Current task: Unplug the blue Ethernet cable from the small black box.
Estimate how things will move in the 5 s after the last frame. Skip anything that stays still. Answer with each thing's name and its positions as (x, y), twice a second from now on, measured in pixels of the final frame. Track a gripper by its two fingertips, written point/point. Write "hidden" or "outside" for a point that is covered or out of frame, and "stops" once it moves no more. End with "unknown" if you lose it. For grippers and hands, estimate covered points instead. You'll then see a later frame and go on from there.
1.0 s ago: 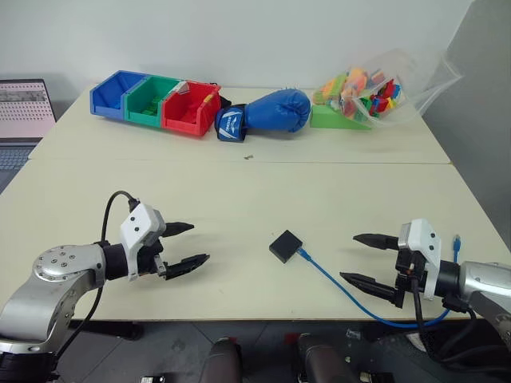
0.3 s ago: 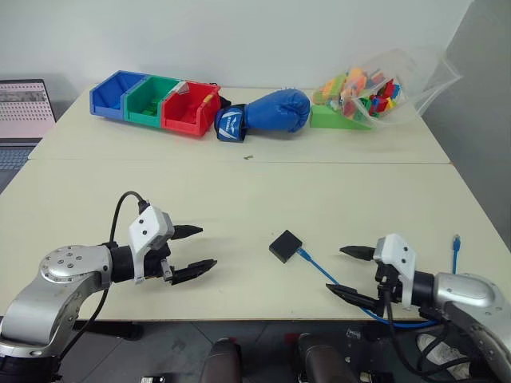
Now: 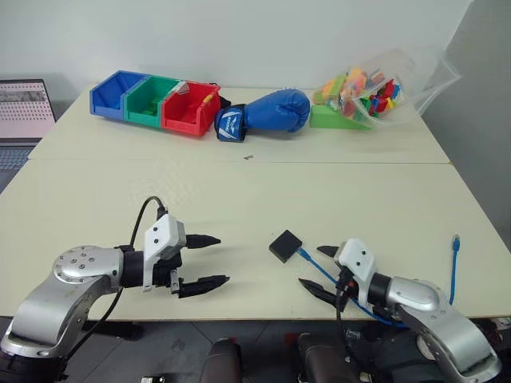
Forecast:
small black box: (286, 247) (286, 247) (293, 245) (270, 236) (248, 232) (247, 229) (243, 227) (240, 233) (238, 237) stops
blue Ethernet cable: (388, 295) (388, 295) (394, 294) (383, 272) (373, 253) (372, 251) (369, 251) (366, 255) stops
left gripper: (221, 241)/(230, 278) (227, 243)/(233, 281) (224, 231)/(235, 263) (240, 227)/(247, 248) (255, 229)/(257, 238) (255, 228)/(257, 236) (252, 229)/(254, 236) (248, 235)/(249, 243) (246, 239)/(247, 247) stops
right gripper: (316, 248)/(299, 279) (310, 243)/(295, 260) (310, 244)/(307, 249) (288, 227)/(286, 234) (264, 215)/(264, 224) (264, 212)/(265, 227) (265, 209)/(266, 236) (263, 211)/(257, 237) (258, 219)/(253, 240) (257, 222)/(253, 239) (256, 227)/(254, 235)

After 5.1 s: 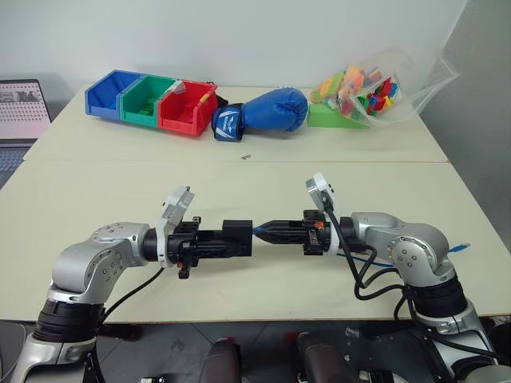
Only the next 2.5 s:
small black box: (237, 239) (231, 232) (223, 222) (212, 203) (193, 163) (192, 178)
blue Ethernet cable: (363, 254) (371, 250) (381, 244) (389, 240) stops
left gripper: (245, 240)/(246, 249) (239, 233)/(240, 241) (231, 222)/(233, 229) (218, 203)/(222, 209) (194, 162)/(201, 166) (189, 176)/(202, 183)
right gripper: (256, 228)/(254, 234) (274, 216)/(271, 221) (295, 200)/(291, 205) (304, 185)/(298, 195) (272, 176)/(255, 207) (271, 172)/(252, 202)

